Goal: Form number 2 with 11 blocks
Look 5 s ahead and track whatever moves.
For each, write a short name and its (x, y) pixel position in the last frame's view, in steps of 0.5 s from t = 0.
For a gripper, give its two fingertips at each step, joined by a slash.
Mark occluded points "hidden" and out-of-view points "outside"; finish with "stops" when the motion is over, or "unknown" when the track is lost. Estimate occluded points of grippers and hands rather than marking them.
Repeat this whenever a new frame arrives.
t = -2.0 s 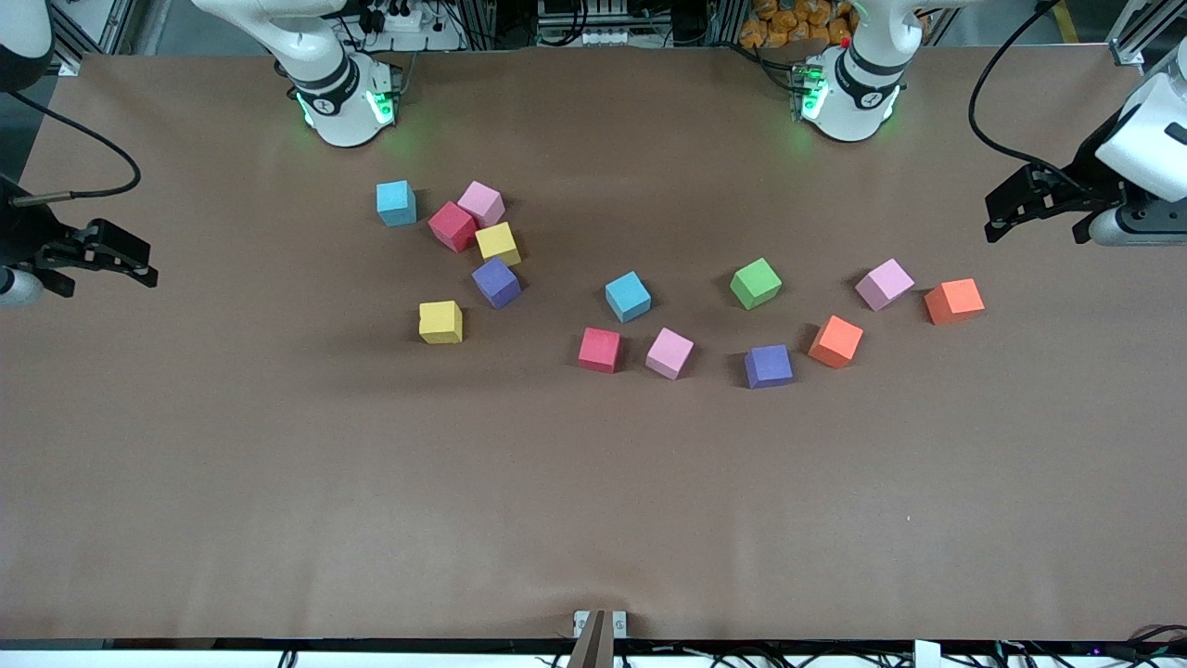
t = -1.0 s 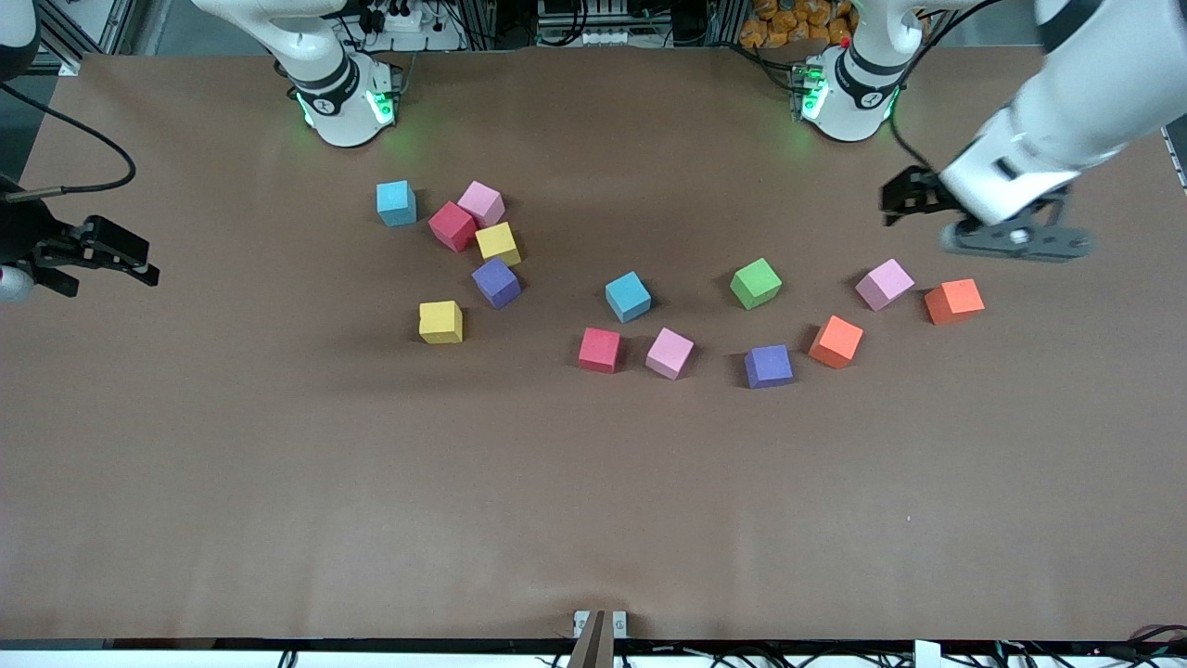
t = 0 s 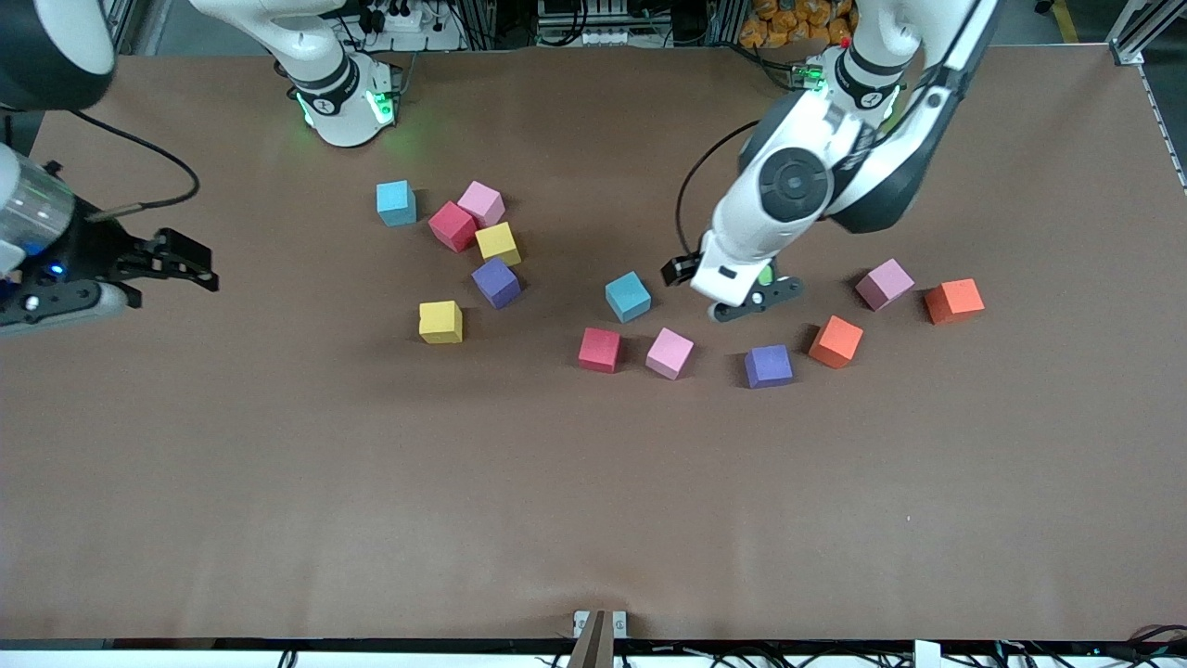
light blue cube: (627, 295) (627, 295) hidden hidden hidden hidden hidden hidden hidden (610, 208) hidden
robot's left gripper: (677, 281)/(727, 262) (624, 295)/(669, 272) (613, 304)/(656, 281) (607, 306)/(649, 284) (607, 309)/(648, 287) (608, 307)/(643, 289) (610, 297)/(635, 289) (574, 235)/(600, 234) (590, 201)/(616, 201) stops
robot's right gripper: (144, 302)/(215, 286) (205, 330)/(270, 312) (278, 350)/(336, 332) (328, 347)/(382, 331) (329, 342)/(383, 327) (347, 339)/(399, 322) (363, 330)/(414, 313) (383, 316)/(432, 303) (393, 307)/(442, 301) (398, 316)/(445, 310) (405, 322)/(451, 316)

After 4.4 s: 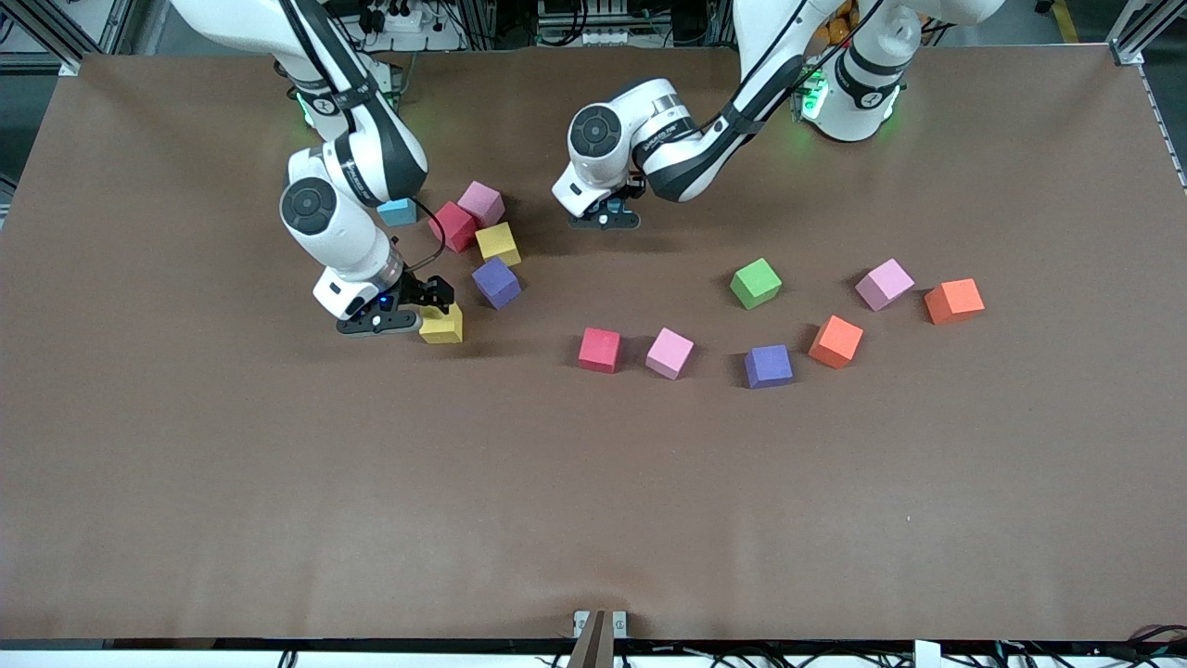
yellow cube: (440, 321) (440, 321) (440, 321) (440, 321) (445, 321) (443, 305) (477, 247) (518, 207) (532, 186) (544, 177) (557, 185)
robot's left gripper: (596, 198)/(621, 198) (591, 200)/(617, 200) (588, 207)/(614, 208) (581, 207)/(618, 206) (587, 211)/(635, 204) (654, 284)/(702, 263) (724, 346)/(771, 319) (729, 364)/(762, 323) (686, 377)/(705, 332) (671, 377)/(685, 332) (669, 377)/(683, 332)
robot's right gripper: (396, 315)/(444, 310) (404, 321)/(450, 315) (408, 324)/(454, 319) (421, 320)/(464, 316) (429, 322)/(460, 319) (426, 303)/(455, 300) (456, 242)/(487, 241) (501, 202)/(529, 191) (519, 187)/(536, 165) (536, 184)/(544, 160) (550, 195)/(555, 171)

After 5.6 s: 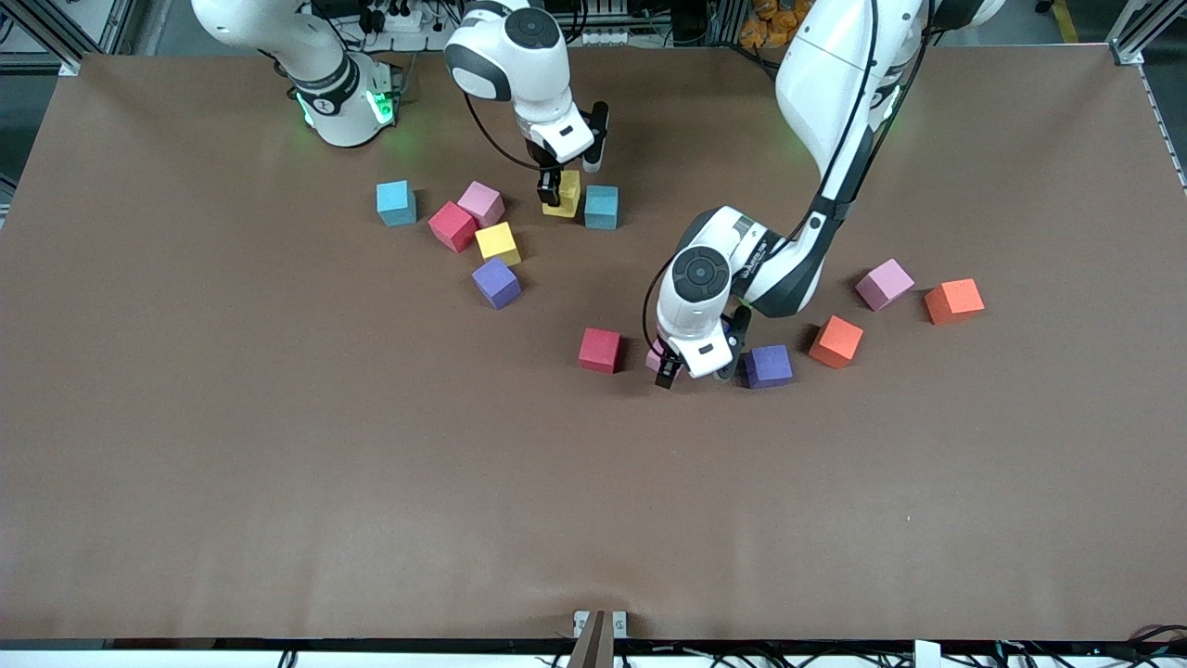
pink cube: (670, 353) (673, 364) (693, 370) (717, 359) (727, 335) (728, 308) (700, 277) (688, 257) (674, 238) (659, 231) (643, 224)
robot's left gripper: (666, 378)/(680, 336) (670, 383)/(680, 353) (695, 385)/(706, 358) (721, 385)/(731, 356) (734, 361)/(744, 331) (735, 326)/(742, 295) (703, 295)/(706, 265) (694, 269)/(695, 241) (676, 255)/(675, 228) (655, 244)/(654, 218) (647, 238)/(647, 212)
robot's right gripper: (554, 204)/(559, 181) (555, 206)/(559, 183) (559, 207)/(563, 184) (559, 209)/(563, 187) (561, 211)/(564, 189) (562, 213)/(565, 189) (562, 215)/(566, 185) (562, 211)/(567, 179) (507, 206)/(524, 167) (442, 239)/(477, 196) (383, 226)/(439, 192)

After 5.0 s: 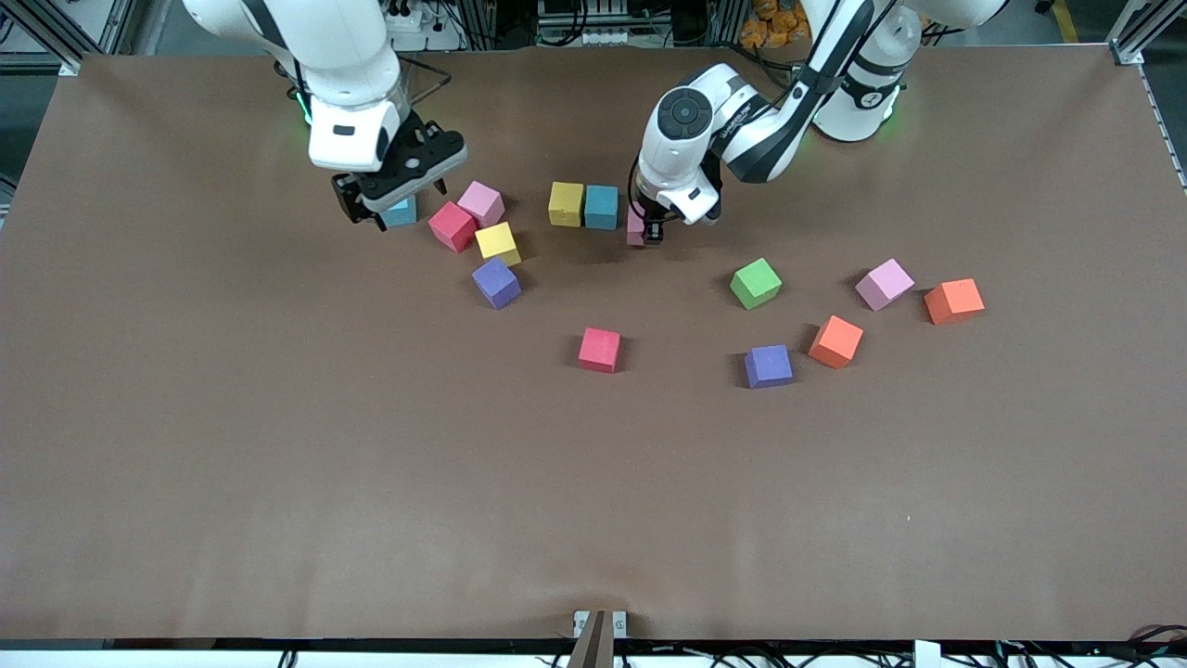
robot's left gripper: (647, 238)/(647, 212) (645, 234)/(645, 208) (642, 229)/(641, 204) (638, 222)/(638, 198) (637, 223)/(637, 198) (638, 225)/(637, 196) (636, 231)/(635, 189) (635, 222)/(635, 180) (658, 254)/(659, 210) (711, 303)/(726, 258) (745, 301)/(773, 262)
robot's right gripper: (384, 226)/(440, 192) (335, 243)/(394, 217) (331, 247)/(389, 222) (355, 256)/(408, 232) (380, 268)/(429, 244) (399, 272)/(446, 247) (424, 269)/(468, 242) (454, 281)/(494, 254) (462, 292)/(502, 266) (476, 291)/(515, 265) (477, 292)/(516, 267)

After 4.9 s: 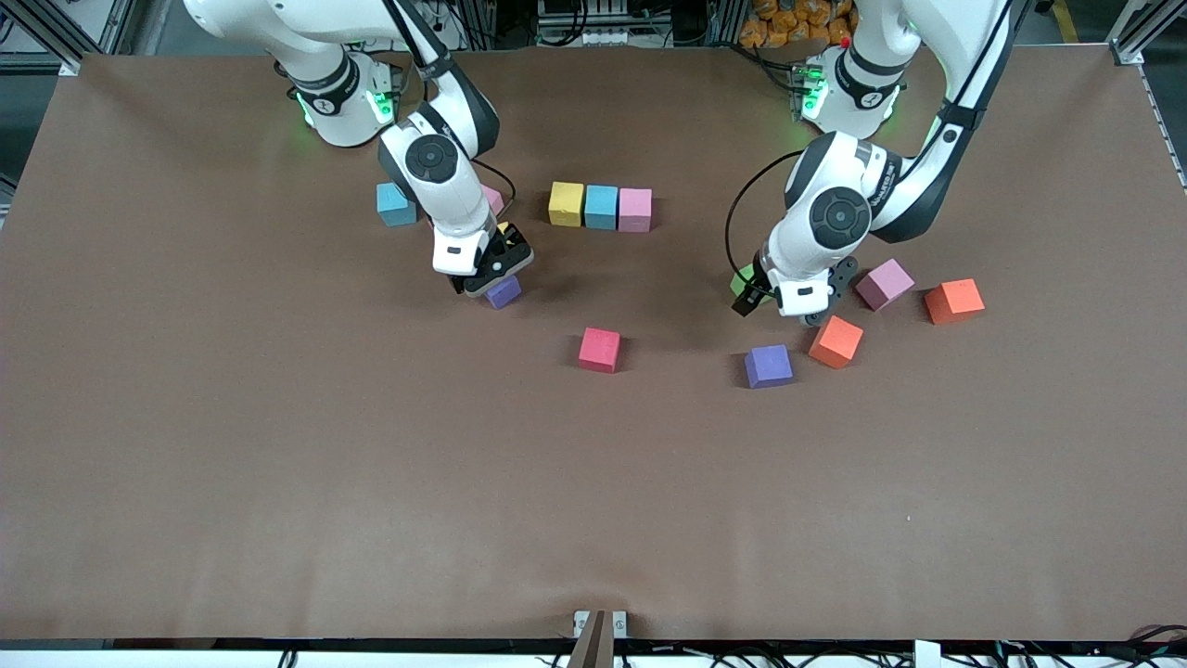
purple cube: (495, 282) (496, 282) (501, 283) (511, 278) (538, 261) (571, 247) (605, 241) (625, 240) stops
green cube: (755, 282) (755, 282) (755, 282) (755, 283) (755, 285) (754, 287) (752, 290) (748, 298) stops
robot's left gripper: (741, 304)/(768, 264) (748, 299)/(777, 262) (745, 298)/(777, 264) (740, 296)/(775, 265) (738, 296)/(773, 266) (738, 299)/(772, 269) (743, 297)/(765, 278) (740, 308)/(762, 288) (733, 315)/(756, 294) (733, 305)/(759, 282) (750, 320)/(777, 296)
robot's right gripper: (477, 291)/(515, 266) (479, 294)/(517, 269) (489, 293)/(512, 277) (496, 285)/(521, 272) (524, 263)/(552, 255) (559, 246)/(588, 244) (592, 240)/(621, 241) (614, 235)/(642, 237) stops

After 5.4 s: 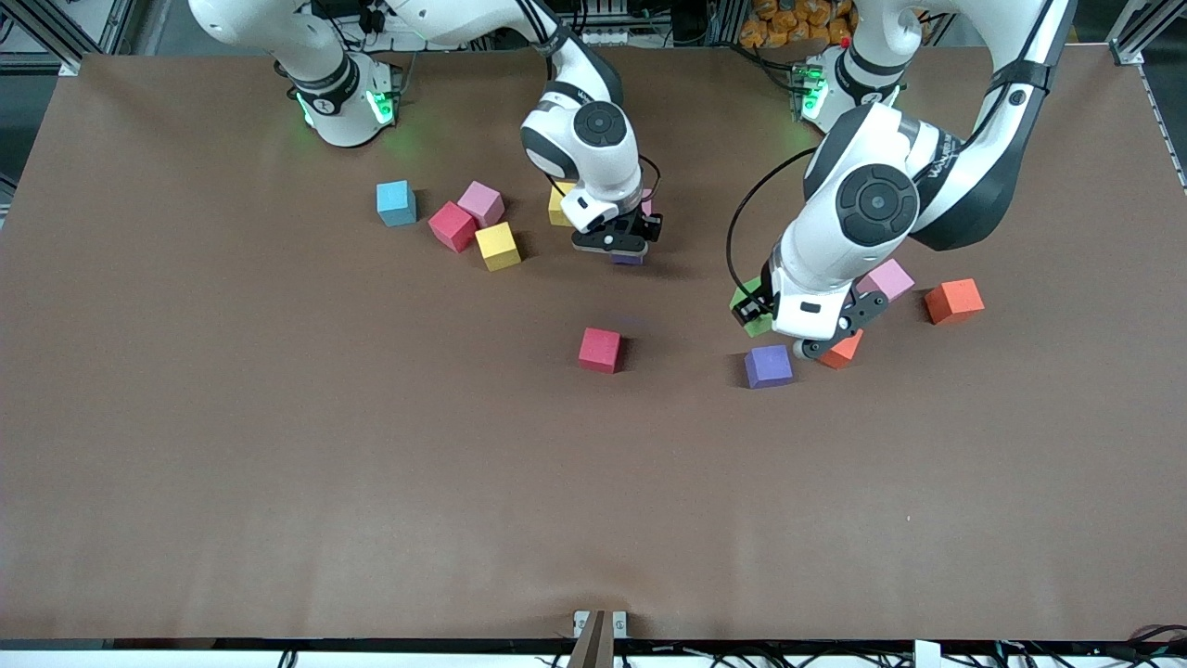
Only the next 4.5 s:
green cube: (755, 306) (763, 310) (767, 312) (766, 311) (762, 308) (759, 306) hidden (691, 298) (657, 296) (636, 295)
robot's left gripper: (747, 316)/(777, 295) (756, 320)/(785, 298) (758, 321)/(787, 299) (761, 321)/(790, 299) (762, 319)/(793, 297) (744, 311)/(777, 295) (698, 302)/(732, 293) (662, 299)/(696, 294) (636, 299)/(668, 296) (616, 302)/(647, 299)
robot's right gripper: (615, 243)/(642, 245) (612, 242)/(645, 245) (612, 242)/(645, 245) (610, 240)/(653, 244) (606, 219)/(655, 224) (557, 214)/(611, 214) (477, 233)/(531, 223) (428, 244)/(479, 227) (379, 241)/(427, 220) (412, 237)/(455, 213)

